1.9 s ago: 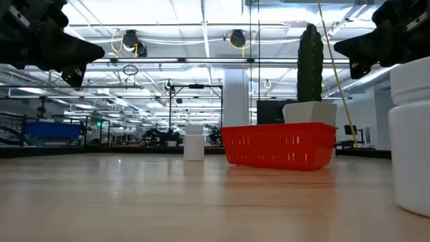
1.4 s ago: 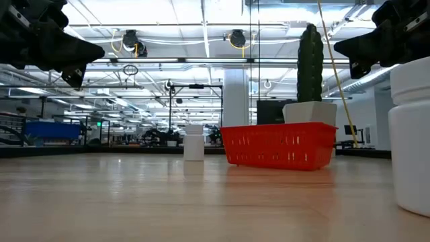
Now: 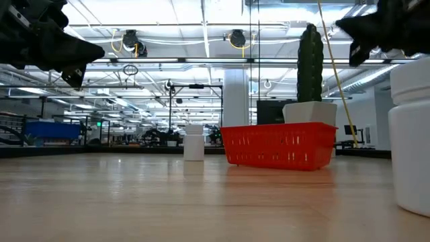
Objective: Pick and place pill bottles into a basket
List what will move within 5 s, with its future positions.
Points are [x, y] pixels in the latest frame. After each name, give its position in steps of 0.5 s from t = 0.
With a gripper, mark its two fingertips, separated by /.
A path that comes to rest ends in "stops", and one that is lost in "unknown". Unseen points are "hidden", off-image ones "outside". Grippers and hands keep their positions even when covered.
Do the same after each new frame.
white pill bottle: hidden hidden hidden hidden hidden hidden hidden hidden hidden [393, 156] [365, 157]
robot's right gripper: [337, 21]/[337, 21] outside outside/[384, 9] outside outside outside outside outside outside outside/[422, 121] [409, 141]/[348, 125]

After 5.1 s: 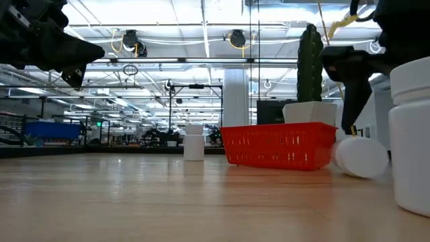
white pill bottle: [360, 157] [366, 157] [370, 157] [385, 156] [380, 101] [381, 102] [381, 118] [381, 132] [387, 138] [391, 138] [385, 123]
robot's right gripper: [406, 151]/[344, 134] [401, 160]/[340, 141] [408, 189]/[349, 172] [424, 181]/[384, 173] [392, 124]/[367, 120] [387, 102]/[371, 112] [377, 148]/[366, 151] [369, 154]/[361, 154] [395, 158]/[381, 157] [393, 159]/[380, 157] [392, 146]/[378, 145]

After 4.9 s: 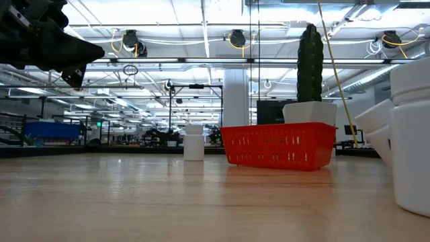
white pill bottle: [392, 138] [358, 65] [311, 38] [294, 38] [281, 38] [276, 31] [274, 28] [271, 29] [270, 31] [270, 34] [270, 34]
robot's left gripper: [104, 52]/[103, 50] [104, 52]/[103, 50] [105, 47]/[103, 45] [114, 35]/[113, 32] outside [234, 11]/[236, 3] [238, 32]/outside [256, 31]/outside [262, 37]/[275, 9] [263, 36]/[272, 16] [262, 37]/[271, 19]
robot's right gripper: [392, 153]/[378, 150] [360, 81]/[349, 87] [296, 39]/[290, 52] [286, 42]/[280, 55] [266, 47]/[263, 58] [267, 35]/[264, 47] [265, 32]/[264, 44] [261, 34]/[260, 47] [261, 34]/[260, 47] [262, 39]/[260, 52] [291, 32]/[286, 46]

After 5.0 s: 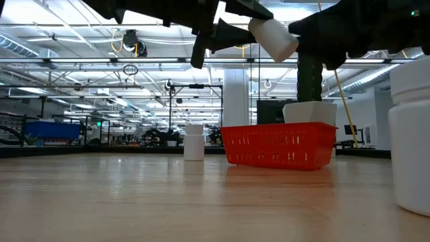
white pill bottle: [270, 34] [262, 65] [296, 80] [296, 116] [295, 136] [301, 139] [308, 141] stops
robot's left gripper: [262, 37]/[271, 19] [256, 63]/[265, 50] [288, 76]/[299, 67] [290, 101]/[302, 96] [290, 120]/[303, 115] [296, 125]/[312, 120] [300, 122]/[318, 114] [301, 74]/[317, 61] outside outside outside
robot's right gripper: [291, 32]/[286, 46] outside/[351, 1] outside outside outside outside outside outside/[391, 45] outside/[429, 138] outside/[410, 192] outside/[384, 211]

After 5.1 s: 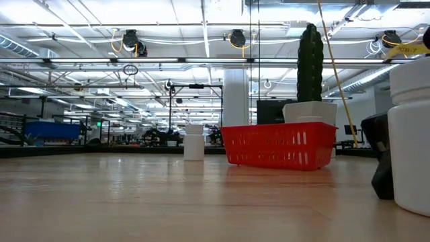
white pill bottle: [423, 136] [419, 133] [428, 116] [418, 69] [397, 63] [382, 52] [368, 49] [360, 36] [357, 33] [329, 37] [283, 43]
robot's left gripper: outside outside outside outside [321, 26]/outside [334, 36]/outside [334, 33]/outside [333, 35]/outside [334, 35]/[358, 3] [338, 26]/outside [279, 16]/outside
robot's right gripper: outside/[381, 212] outside/[412, 228] outside outside/[428, 119] [426, 92]/[393, 109] [416, 87]/[385, 105] [396, 60]/[368, 81] [380, 54]/[355, 75] [379, 50]/[354, 73] [383, 38]/[347, 70] [386, 32]/[340, 70]

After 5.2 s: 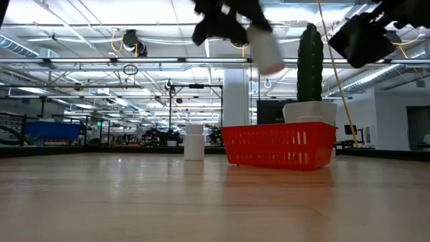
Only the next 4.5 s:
white pill bottle: [264, 46] [256, 87] [264, 122] [268, 137] [271, 139] stops
robot's left gripper: [260, 43]/[271, 31] [251, 83]/[261, 76] [261, 117]/[271, 113] [263, 130]/[274, 126] [269, 125]/[282, 119] [269, 125]/[283, 119] [258, 84]/[270, 74] [244, 18]/outside [214, 21]/[225, 1] [192, 24]/[199, 3]
robot's right gripper: [407, 30]/[353, 69] outside/[393, 61] outside/[411, 46] outside/[404, 46] outside/[408, 61] outside/[407, 61] outside/[374, 50] [368, 63]/[316, 84] [324, 66]/[296, 80] [269, 49]/[262, 61]

